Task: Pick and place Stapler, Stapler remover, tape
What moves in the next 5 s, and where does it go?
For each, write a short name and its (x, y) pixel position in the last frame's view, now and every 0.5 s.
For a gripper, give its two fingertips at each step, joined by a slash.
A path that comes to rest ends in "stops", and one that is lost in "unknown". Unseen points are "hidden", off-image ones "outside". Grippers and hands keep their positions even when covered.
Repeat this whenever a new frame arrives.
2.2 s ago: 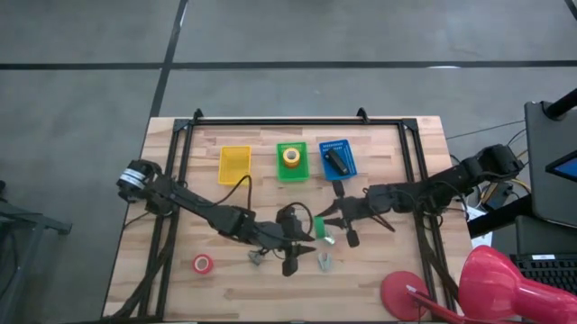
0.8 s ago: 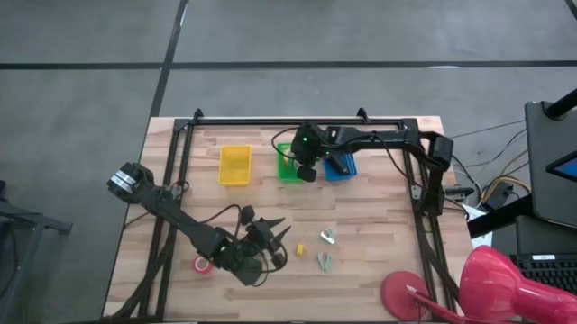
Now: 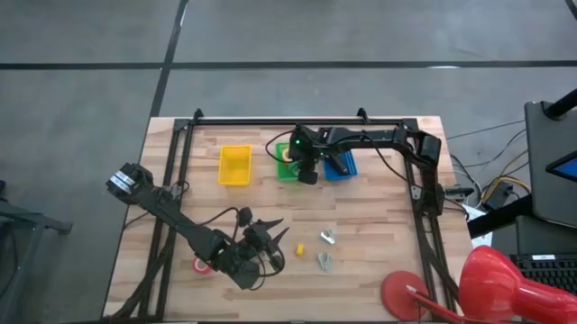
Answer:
robot's left gripper: (282, 219)/(288, 226) (282, 218)/(287, 226) (279, 233)/(283, 240) (244, 257)/(247, 262) (230, 261)/(235, 265) (215, 263)/(226, 272) (211, 264)/(222, 272) (203, 264)/(214, 271) (205, 265)/(216, 272) (209, 262)/(215, 267) (217, 254)/(220, 256)
robot's right gripper: (300, 167)/(300, 161) (300, 163)/(302, 151) (317, 198)/(316, 185) (331, 211)/(328, 198) (327, 210)/(324, 197) stops

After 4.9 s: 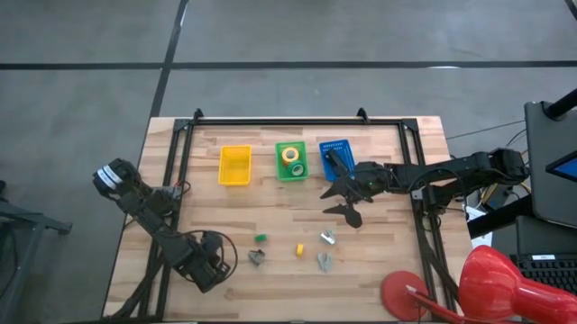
red tape roll: hidden (242, 209) (261, 178) (282, 155) (297, 163) (293, 162) (290, 164) (288, 167) (285, 170) stops
robot's left gripper: (213, 258)/(215, 260) (245, 223)/(247, 226) (267, 179)/(271, 181) (286, 155)/(289, 157) (301, 163)/(304, 165) (297, 162)/(301, 165) (291, 160)/(301, 166) (287, 161)/(298, 168) (289, 168)/(299, 177) (278, 208)/(284, 220) (263, 226)/(268, 239)

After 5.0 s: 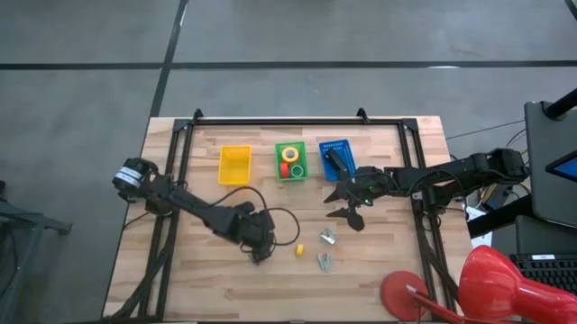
robot's left gripper: (263, 226)/(268, 239) (257, 226)/(263, 239) (257, 228)/(263, 240) (259, 228)/(265, 240) (259, 227)/(265, 240) (260, 228)/(265, 237) (262, 226)/(265, 232) (264, 227)/(265, 228) (265, 228)/(267, 232) (253, 242)/(258, 251) (245, 234)/(254, 239)

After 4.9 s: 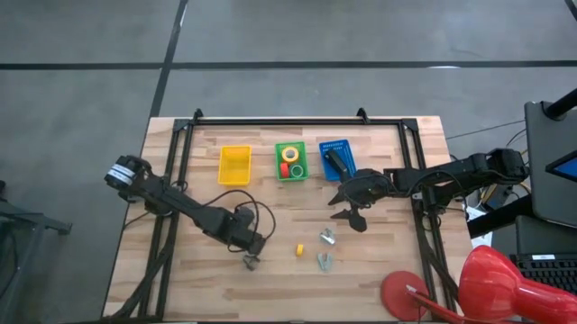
small green stapler: hidden hidden hidden hidden (298, 217) (311, 215) (315, 216) (317, 213) stops
robot's left gripper: (245, 234)/(254, 239) (247, 234)/(256, 239) (249, 233)/(254, 237) (264, 226)/(268, 230) (298, 217)/(301, 221) (308, 212)/(311, 216) (311, 214)/(313, 218) (313, 211)/(315, 216) stops
robot's right gripper: (331, 217)/(329, 206) (331, 217)/(329, 206) (332, 218)/(330, 207) (329, 218)/(326, 207) (329, 223)/(325, 211) (327, 226)/(322, 214) (325, 225)/(320, 208) (324, 222)/(318, 206) (320, 222)/(315, 207) stops

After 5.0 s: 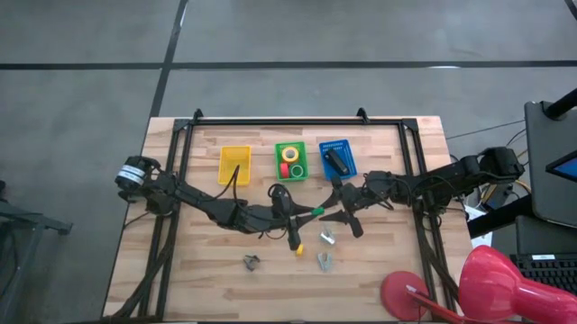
small green stapler: (317, 211) (317, 212) (317, 211) (317, 204) (322, 181) (336, 161) (339, 158) (340, 161) (341, 164) (335, 168) (333, 169)
robot's left gripper: (314, 208)/(316, 213) (314, 208)/(316, 213) (313, 206)/(316, 213) (308, 195)/(316, 208) (306, 184)/(316, 198) (307, 185)/(316, 199) (306, 185)/(315, 199) (306, 185)/(315, 199) (306, 185)/(315, 199) (306, 185)/(315, 199) (312, 206)/(317, 221)
robot's right gripper: (319, 218)/(316, 211) (318, 216)/(317, 213) (318, 216)/(317, 212) (318, 212)/(317, 208) (319, 190)/(319, 187) (340, 162)/(342, 160) (343, 162)/(345, 159) (340, 167)/(342, 165) (340, 169)/(343, 166) (339, 171)/(343, 165) (329, 184)/(331, 176)

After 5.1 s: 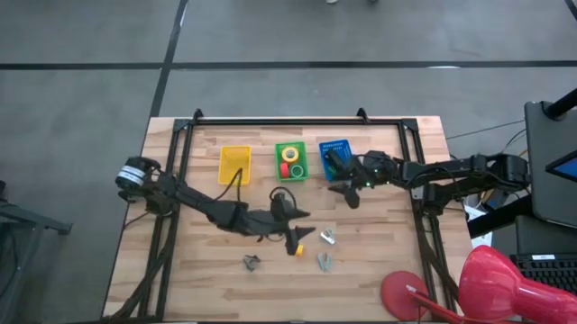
small yellow stapler: (299, 249) (299, 249) (299, 249) (299, 249) hidden hidden hidden hidden (332, 230) (333, 229) (336, 227)
robot's left gripper: (310, 214)/(315, 228) (298, 246)/(306, 255) (295, 246)/(306, 257) (292, 242)/(303, 252) (295, 242)/(301, 248) (296, 242)/(300, 246) (301, 235)/(305, 239) (318, 234)/(321, 239) (329, 230)/(331, 235) (333, 224)/(336, 229) (333, 222)/(336, 227)
robot's right gripper: (328, 188)/(330, 180) (329, 202)/(329, 194) (330, 201)/(329, 192) (330, 200)/(330, 192) (330, 200)/(330, 192) (330, 199)/(330, 193) (335, 213)/(333, 206) (339, 231)/(334, 221) (339, 231)/(334, 220) (339, 231)/(334, 220) (338, 230)/(336, 225)

